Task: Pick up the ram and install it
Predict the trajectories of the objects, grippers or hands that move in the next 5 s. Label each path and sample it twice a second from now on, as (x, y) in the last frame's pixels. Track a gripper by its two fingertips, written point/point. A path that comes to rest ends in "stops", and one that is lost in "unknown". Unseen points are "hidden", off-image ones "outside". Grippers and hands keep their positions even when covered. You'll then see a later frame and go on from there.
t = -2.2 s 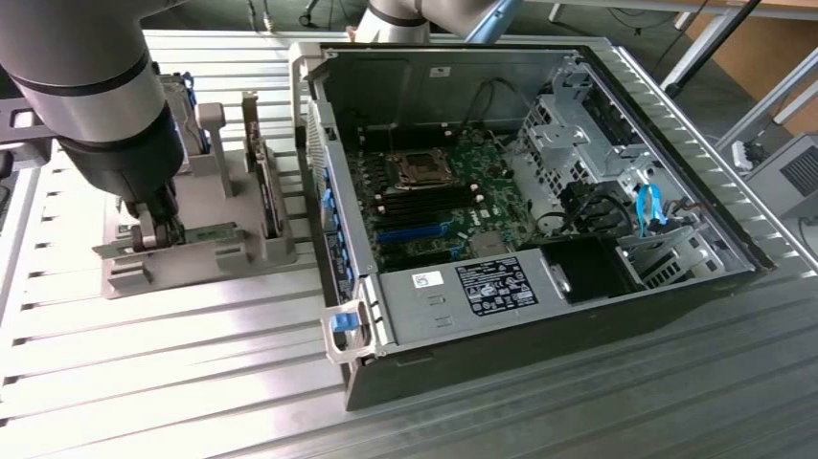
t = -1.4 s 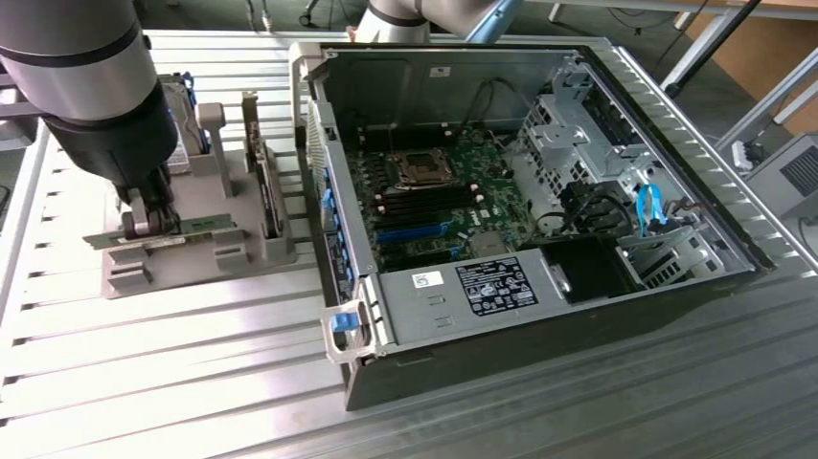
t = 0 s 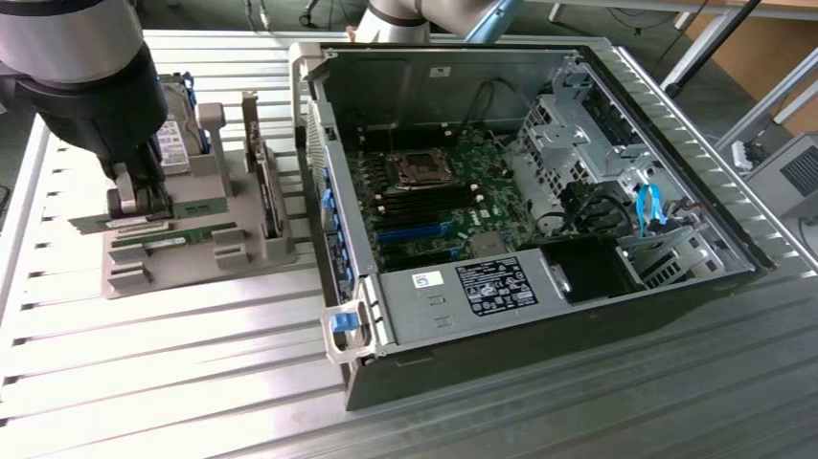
green RAM stick: (150, 215) (146, 209) (142, 202) (138, 196) (134, 190) (129, 180) (123, 170) (118, 161) (125, 160) (133, 159) (144, 158)
black robot gripper: (146, 217)/(144, 210) (152, 209)/(151, 203) (150, 203)/(149, 197) (147, 198)/(146, 191) (144, 191)/(143, 185) (140, 181)/(138, 175) (135, 171)/(134, 165) (130, 162)/(129, 156) (138, 161)/(137, 154) (146, 159)/(145, 153) (157, 159)/(156, 152)

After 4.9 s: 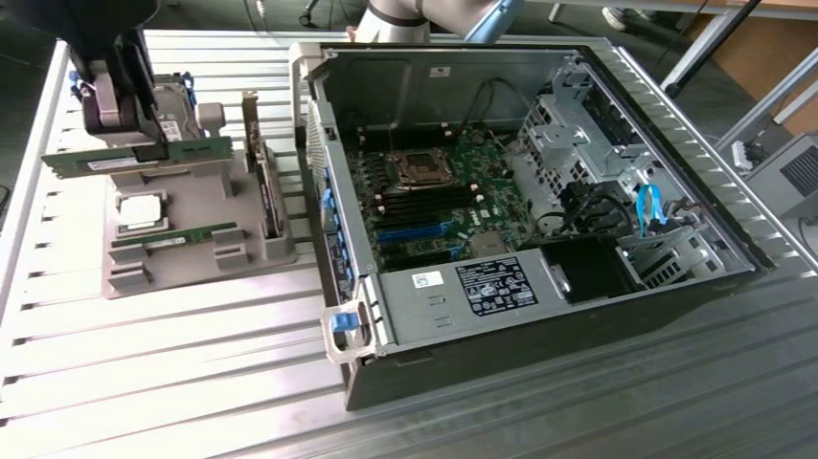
green RAM stick: (139, 158) (159, 158) (174, 159) (197, 159) (219, 159) (235, 158) (249, 157) (265, 156) (282, 155) (302, 153) (321, 152)
black robot gripper: (152, 158)/(151, 152) (172, 160)/(170, 153) (185, 161)/(184, 154) (209, 161)/(207, 154) (231, 160)/(230, 154) (248, 159)/(247, 152) (261, 158)/(260, 152) (277, 157)/(276, 151) (296, 156)/(294, 150) (315, 154)/(314, 148) (335, 153)/(334, 147)

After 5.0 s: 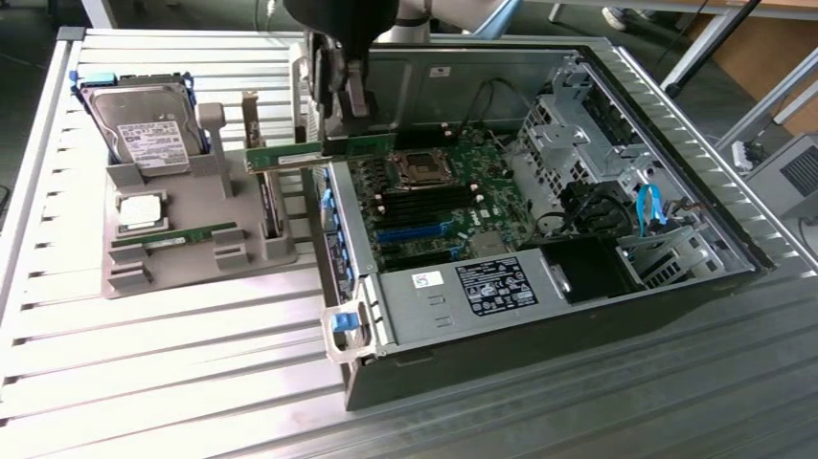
green RAM stick: (321, 152) (343, 150) (366, 149) (385, 147) (403, 145) (422, 144) (451, 142) (472, 140) (494, 139) (520, 138) (533, 129)
black robot gripper: (335, 153)/(334, 147) (357, 151)/(356, 145) (378, 150)/(377, 144) (399, 148)/(397, 142) (417, 147)/(415, 140) (436, 145)/(435, 139) (464, 143)/(462, 137) (484, 141)/(483, 135) (507, 140)/(505, 134) (531, 139)/(530, 133) (544, 131)/(543, 124)

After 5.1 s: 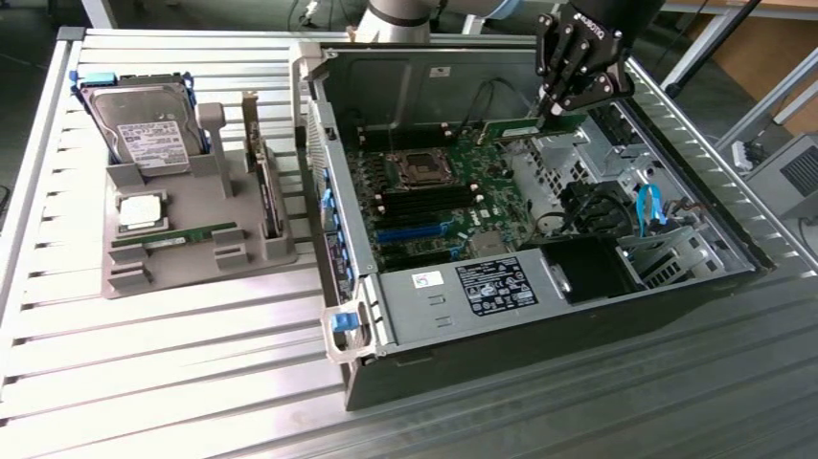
green RAM stick: (536, 128) (536, 128) (534, 129) (529, 133) (524, 137) (519, 140) (511, 145) (504, 146) (496, 150) (491, 153) (485, 155)
black robot gripper: (547, 129)/(546, 122) (547, 129)/(546, 122) (545, 130)/(544, 124) (540, 134)/(539, 128) (535, 138)/(534, 131) (530, 142)/(529, 135) (524, 147)/(523, 140) (515, 148)/(514, 141) (507, 152)/(506, 145) (502, 154)/(501, 148) (497, 156)/(496, 150)

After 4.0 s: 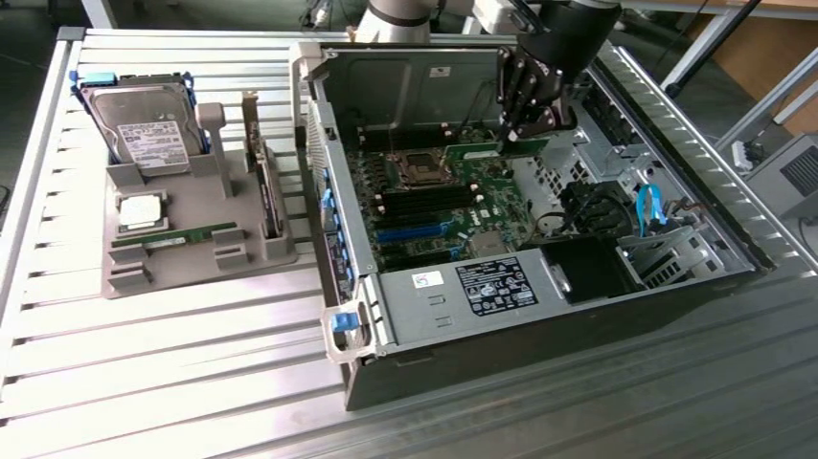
green RAM stick: (496, 150) (491, 153) (485, 155) (480, 157) (476, 159) (474, 161) (472, 164) (470, 167) (467, 171) (465, 175) (463, 180)
black robot gripper: (507, 152)/(506, 145) (502, 154)/(501, 148) (497, 156)/(496, 150) (492, 158)/(490, 152) (488, 160)/(487, 154) (485, 162)/(484, 156) (483, 165)/(482, 159) (482, 168)/(481, 162) (479, 173)/(478, 166) (477, 176)/(475, 170) (474, 180)/(473, 175)

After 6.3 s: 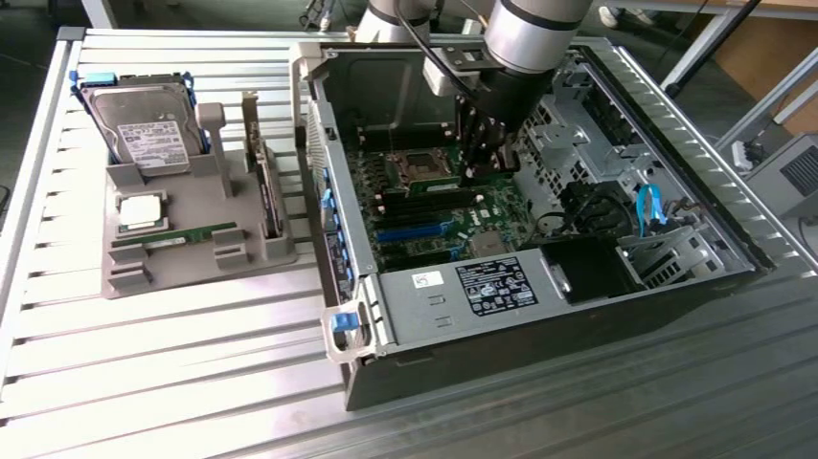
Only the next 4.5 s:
green RAM stick: (456, 182) (455, 184) (454, 186) (452, 188) (450, 190) (449, 191) (446, 193) (444, 194) stops
black robot gripper: (468, 184)/(467, 179) (466, 185)/(465, 180) (465, 187)/(464, 182) (463, 189)/(462, 184) (462, 191)/(460, 186) (460, 193)/(459, 187) (458, 194)/(457, 189) (456, 195)/(455, 190) stops

